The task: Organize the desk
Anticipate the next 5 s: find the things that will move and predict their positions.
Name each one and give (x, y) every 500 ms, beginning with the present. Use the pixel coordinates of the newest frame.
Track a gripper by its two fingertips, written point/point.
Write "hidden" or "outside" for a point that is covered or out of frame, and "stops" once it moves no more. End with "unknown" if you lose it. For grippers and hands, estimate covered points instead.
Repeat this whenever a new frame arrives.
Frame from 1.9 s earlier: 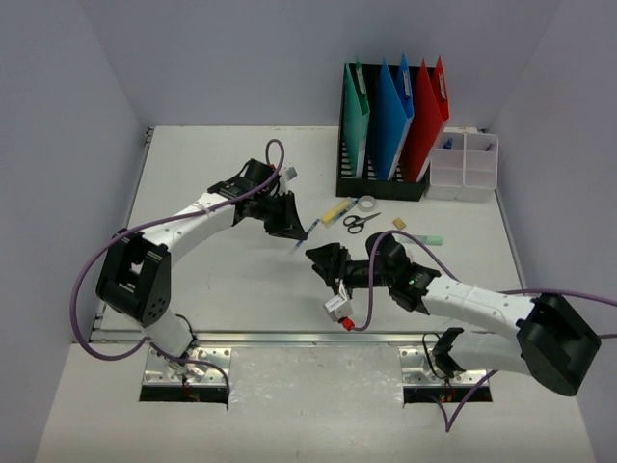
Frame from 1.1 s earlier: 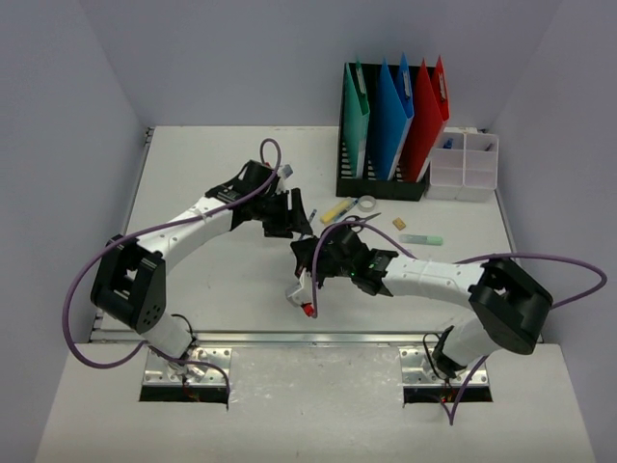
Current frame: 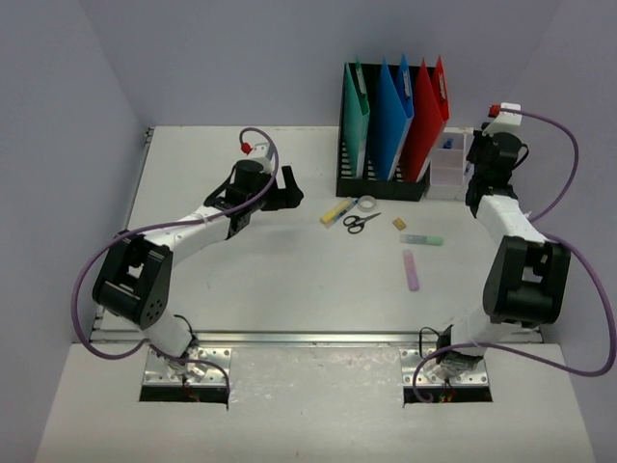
blue pen: (468, 169) hidden hidden hidden hidden hidden hidden hidden hidden hidden (448, 146)
robot's left gripper: (275, 195)/(302, 195) (278, 194)/(306, 197) (281, 198)/(308, 200) (281, 199)/(308, 201) (282, 203)/(309, 205) (284, 205)/(311, 207) (285, 205)/(311, 206) (286, 208)/(311, 209) (311, 224)/(329, 231) (320, 220)/(335, 227) (328, 221)/(340, 226)
robot's right gripper: (482, 136)/(482, 136) (495, 114)/(495, 114) (489, 123)/(490, 123) (493, 121)/(493, 121) (494, 128)/(495, 128) (493, 117)/(494, 117) (490, 110)/(490, 110) (487, 116)/(499, 122) (460, 135)/(480, 139) (429, 161)/(453, 160) (424, 172)/(447, 172)

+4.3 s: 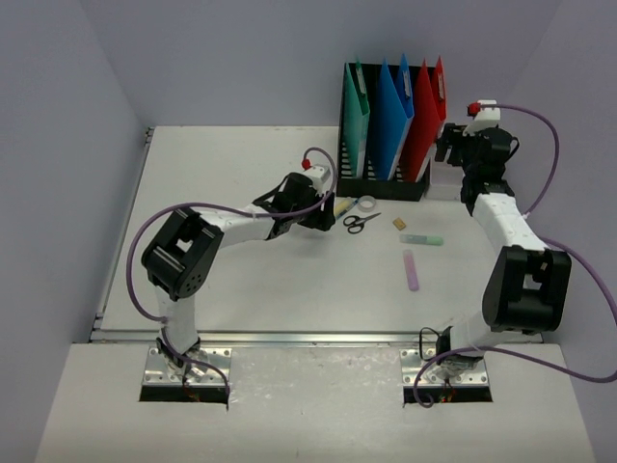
blue pen: (343, 212) (343, 212) hidden hidden (343, 220) (340, 243) hidden hidden hidden hidden (429, 184)
robot's left gripper: (318, 214)/(334, 221) (323, 226)/(337, 231) (334, 223)/(343, 227) (344, 224)/(346, 225) (335, 240)/(336, 240) (334, 250)/(335, 249) (335, 253)/(336, 253) (332, 254)/(333, 254) (332, 251)/(333, 250) (314, 254)/(340, 243) (293, 225)/(321, 216)
robot's right gripper: (440, 140)/(465, 140) (426, 170)/(449, 170) (424, 173)/(446, 173) (420, 175)/(441, 173) (386, 218)/(397, 195) (346, 264)/(342, 249) (332, 275)/(325, 263) (331, 266)/(325, 256) (327, 260)/(324, 255) (335, 252)/(335, 252) (440, 183)/(440, 183)

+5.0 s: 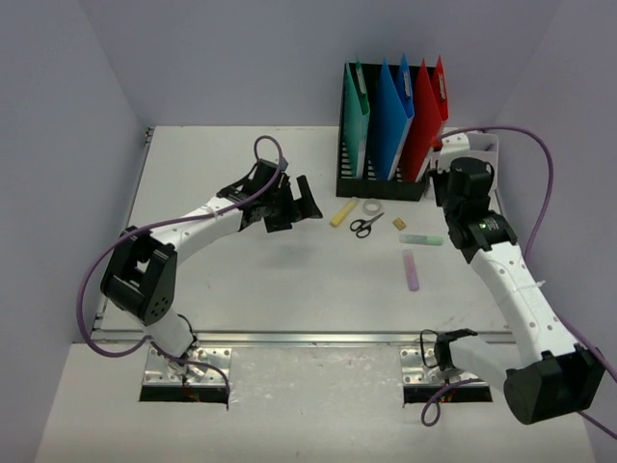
blue pen: (429, 184) hidden hidden hidden (449, 145) hidden (449, 145) stops
black-handled scissors: (365, 226) (365, 226) (365, 226) (365, 226) (365, 226) (365, 226) (365, 226) (365, 226) (366, 227) (369, 241) (371, 250)
robot's left gripper: (293, 225)/(321, 217) (293, 228)/(320, 220) (295, 228)/(322, 219) (294, 228)/(320, 219) (294, 227)/(320, 220) (326, 232)/(346, 242) (354, 215)/(367, 224) (360, 226)/(364, 230) (366, 228)/(368, 230) (368, 247)/(370, 248) (368, 251)/(370, 252)
robot's right gripper: (447, 179)/(447, 179) (485, 125)/(485, 125) (498, 101)/(498, 101) (487, 116)/(487, 116) (481, 126)/(485, 128) (452, 148)/(475, 153) (433, 195)/(459, 193) (430, 210)/(456, 207) (422, 217)/(444, 211) (404, 240)/(412, 223) (374, 270)/(372, 253)

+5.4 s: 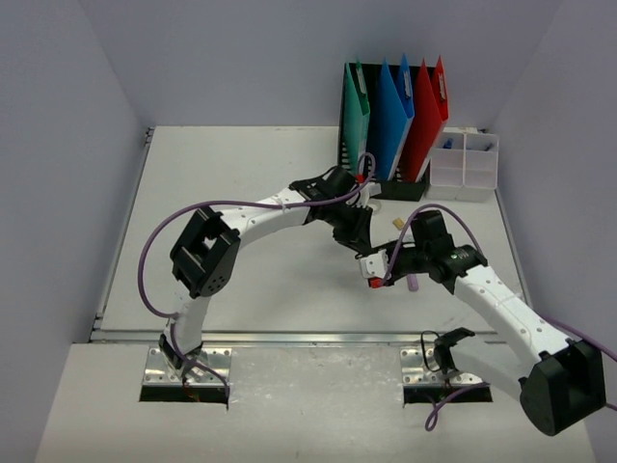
black-handled scissors: (371, 251) (374, 251) hidden hidden hidden (443, 167) stops
robot's left gripper: (368, 252)/(370, 253) (338, 238)/(361, 240) (283, 171)/(307, 175) (285, 183)/(308, 185) (283, 187)/(307, 186) (269, 202)/(297, 203) (274, 198)/(304, 205) (291, 193)/(317, 204) (318, 197)/(343, 210) (332, 198)/(353, 211) (338, 220)/(339, 221)
robot's right gripper: (368, 268)/(365, 257) (372, 256)/(372, 256) (433, 203)/(433, 203) (472, 133)/(472, 133) (466, 131)/(466, 131) (460, 139)/(460, 140) (450, 144)/(463, 148) (431, 166)/(447, 162) (411, 215)/(431, 197) (406, 238)/(420, 213) (403, 242)/(413, 215)

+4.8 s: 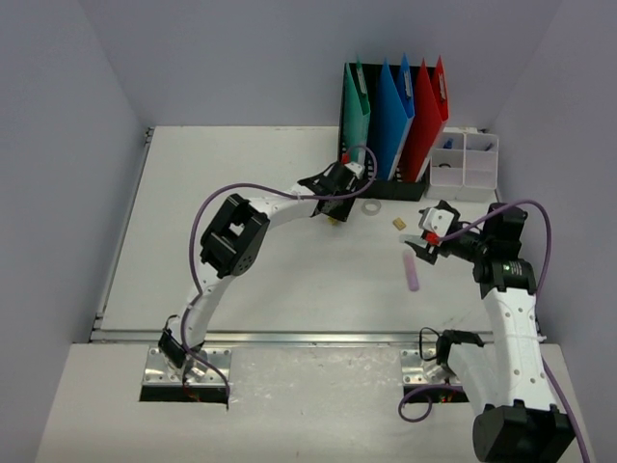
yellow highlighter: (340, 211) (341, 227) (330, 221) (328, 216) hidden (414, 166) hidden hidden (489, 139) (487, 144) (488, 150)
robot's left gripper: (337, 212)/(345, 216) (339, 230)/(343, 231) (328, 226)/(332, 226) (328, 222)/(332, 222) (316, 214)/(336, 214) (297, 195)/(325, 198) (287, 199)/(315, 206) (286, 200)/(315, 206) (287, 203)/(315, 208) stops
robot's right gripper: (405, 239)/(417, 213) (368, 264)/(367, 236) (332, 259)/(326, 236) (322, 246)/(316, 225) (314, 223)/(313, 220) (378, 193)/(381, 190) (494, 172)/(497, 174) (499, 159)/(501, 161) (491, 143)/(494, 145) (481, 155)/(483, 157) (490, 149)/(493, 151)

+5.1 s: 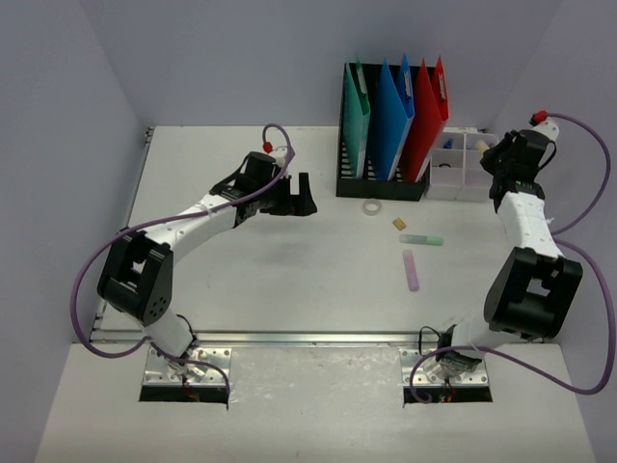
yellow highlighter: (488, 150) (487, 160) (487, 164) (488, 166) stops
robot's left gripper: (288, 206)/(315, 210) (288, 207)/(315, 211) (288, 210)/(315, 213) (287, 209)/(314, 212) (282, 214)/(310, 217) (281, 215)/(308, 218) (277, 214)/(305, 216) (272, 212)/(300, 213) stops
robot's right gripper: (490, 153)/(493, 154) (489, 161)/(492, 163) (486, 165)/(489, 167) (476, 152)/(483, 163) (447, 198)/(458, 203) (437, 230)/(450, 241) (427, 238)/(437, 253) (431, 236)/(441, 249) (435, 241)/(441, 249) (429, 239)/(439, 255) (429, 241)/(432, 246)

